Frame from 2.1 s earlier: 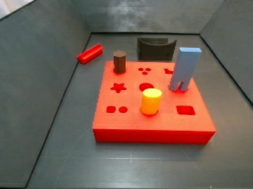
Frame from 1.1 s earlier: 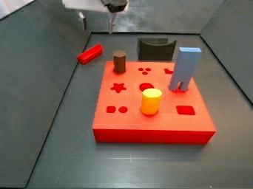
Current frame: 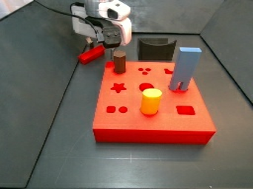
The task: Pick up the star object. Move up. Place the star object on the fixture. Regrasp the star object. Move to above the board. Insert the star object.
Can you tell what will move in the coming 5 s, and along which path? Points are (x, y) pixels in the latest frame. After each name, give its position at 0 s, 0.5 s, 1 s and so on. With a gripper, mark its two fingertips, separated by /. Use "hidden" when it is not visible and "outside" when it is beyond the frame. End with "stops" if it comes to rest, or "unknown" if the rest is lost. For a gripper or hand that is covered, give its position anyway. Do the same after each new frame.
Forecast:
red star-shaped peg: (91, 54) (93, 56) (93, 59) (91, 56) (89, 47) (88, 33) (87, 19) (96, 11) (107, 5) (122, 5) (136, 4)
gripper: (112, 59)/(93, 53) (108, 58)/(99, 55) (107, 58)/(98, 56) (105, 56)/(96, 54) (104, 46)/(94, 43) (103, 34)/(94, 32) (101, 17)/(91, 15) (104, 5)/(93, 4) (119, 4)/(107, 4) (132, 4)/(120, 5) (142, 3)/(130, 4)

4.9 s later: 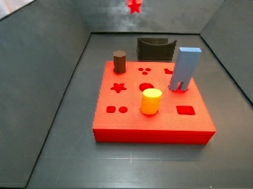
red star-shaped peg: (134, 4) (142, 3) (150, 2) (159, 0) (158, 14) (157, 30) (156, 40) stops
gripper: (141, 4)/(129, 5) (148, 2)/(136, 3) (156, 2)/(145, 2) (164, 3)/(152, 3) (161, 23)/(151, 23) (160, 41)/(150, 41) (164, 51)/(146, 50) (169, 39)/(146, 39) (172, 23)/(148, 23) (178, 8)/(151, 6) (181, 2)/outside

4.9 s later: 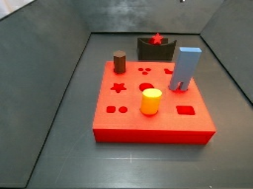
red star-shaped peg: (156, 41) (156, 41) (156, 41) (156, 41) (156, 41) (156, 41) (156, 41) (156, 41) (156, 41) (153, 34) (149, 25)
gripper: (181, 2)/outside (180, 2)/outside outside outside outside outside (169, 18)/(144, 17) (167, 35)/(144, 35) (167, 42)/(144, 42) (160, 42)/(150, 42) (155, 31)/(144, 31)

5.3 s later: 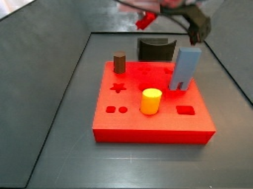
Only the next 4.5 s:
red star-shaped peg: (147, 20) (144, 8) hidden hidden hidden hidden (121, 13) (124, 34) (120, 53) (116, 68)
gripper: (153, 19)/(141, 19) outside outside outside outside outside outside (137, 39)/(119, 34) (130, 59)/(114, 54) (127, 70)/(113, 64)

